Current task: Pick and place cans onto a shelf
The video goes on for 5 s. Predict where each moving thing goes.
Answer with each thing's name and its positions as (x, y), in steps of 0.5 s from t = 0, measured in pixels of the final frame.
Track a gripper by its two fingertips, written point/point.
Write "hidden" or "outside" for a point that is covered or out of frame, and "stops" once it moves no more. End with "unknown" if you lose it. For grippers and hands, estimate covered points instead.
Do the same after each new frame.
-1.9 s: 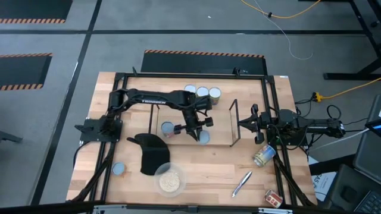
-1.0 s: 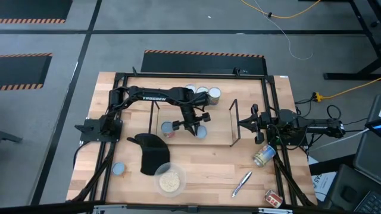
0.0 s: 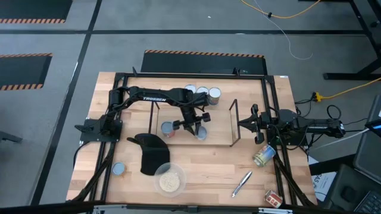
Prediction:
robot's left gripper: (196, 135)/(198, 134) (198, 130)/(201, 129) (189, 117)/(190, 119) (163, 129)/(164, 132) (166, 153)/(166, 156) (178, 156)/(178, 159) (181, 157)/(181, 160) stops
robot's right gripper: (239, 124)/(238, 122) (239, 124)/(238, 122) (239, 124)/(238, 122) (240, 123)/(240, 119) (251, 115)/(250, 109) (230, 98)/(231, 92) (198, 89)/(200, 84) (186, 94)/(188, 89) (185, 98)/(186, 93) (186, 96)/(188, 91) (188, 97)/(190, 93)

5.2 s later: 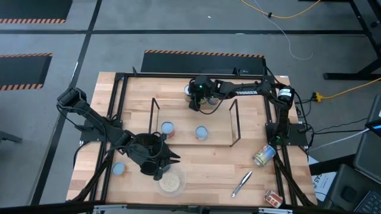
olive-yellow can: (190, 93) (191, 93) (192, 93) (195, 99) (200, 111) (201, 115) stops
robot's right gripper: (188, 96)/(189, 93) (189, 95)/(189, 95) (188, 91)/(188, 91) (197, 102)/(197, 102) (203, 117)/(203, 117) (203, 120)/(203, 120) (203, 121)/(203, 120) (203, 122)/(202, 119) (203, 120)/(203, 117) (205, 105)/(205, 101) (208, 99)/(207, 95)

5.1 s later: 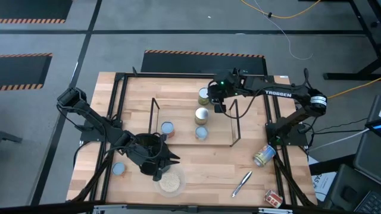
green-labelled can: (204, 96) (204, 96) (204, 96) (204, 96) (205, 96) (208, 90) (214, 91) (221, 105) (219, 111) stops
robot's right gripper: (207, 98)/(207, 95) (207, 99)/(207, 96) (207, 100)/(206, 98) (206, 100)/(205, 98) (206, 99)/(206, 99) (206, 92)/(206, 92) (213, 91)/(213, 91) (220, 107)/(220, 107) (217, 112)/(217, 112) (218, 115)/(218, 115) (218, 116)/(218, 115)

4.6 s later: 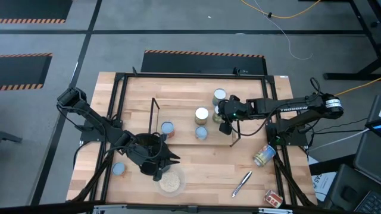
robot's right gripper: (218, 115)/(218, 115) (217, 116)/(218, 115) (216, 119)/(218, 115) (215, 116)/(216, 112) (222, 126)/(222, 122) (242, 153)/(242, 148) (249, 166)/(250, 161) (257, 171)/(259, 168) (265, 168)/(268, 165) (259, 164)/(262, 161) (261, 162)/(264, 159)

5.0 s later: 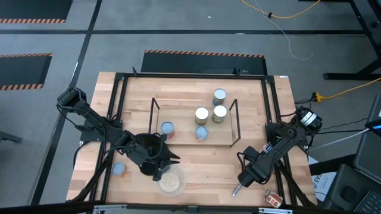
large light-blue labelled can: (264, 153) (263, 150) (263, 150) (262, 150) (262, 150) (262, 150) (249, 160) (228, 166) (217, 166) (227, 171) (234, 172)
robot's right gripper: (261, 162)/(264, 159) (264, 158)/(266, 156) (263, 157)/(265, 155) (265, 156)/(267, 155) (267, 156)/(269, 155) (269, 157)/(270, 157) (262, 165)/(263, 164) (246, 171)/(246, 171) (229, 165)/(230, 165) (237, 170)/(237, 170) (242, 171)/(243, 171)

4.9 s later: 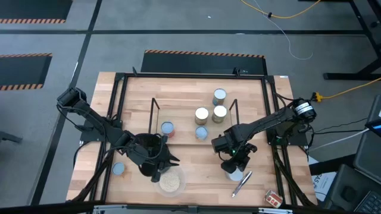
large light-blue labelled can: (234, 172) (234, 172) (233, 172) (233, 173) (233, 173) (232, 173) (232, 174) (232, 174) (232, 174) (230, 174) (227, 176)
robot's left gripper: (180, 161)/(180, 165) (180, 161)/(180, 165) (180, 161)/(180, 165) (180, 161)/(180, 165) (180, 163)/(179, 166) (185, 161)/(185, 164) (208, 167)/(206, 173) (236, 177)/(234, 185) (234, 179)/(232, 186) (231, 173)/(229, 180) (230, 179)/(228, 185)
robot's right gripper: (242, 171)/(243, 171) (241, 172)/(242, 171) (240, 171)/(241, 170) (239, 169)/(240, 169) (239, 169)/(240, 169) (244, 159)/(244, 158) (246, 155)/(246, 154) (248, 158)/(248, 157) (241, 168)/(241, 167) (239, 176)/(239, 175) (234, 183)/(234, 182)

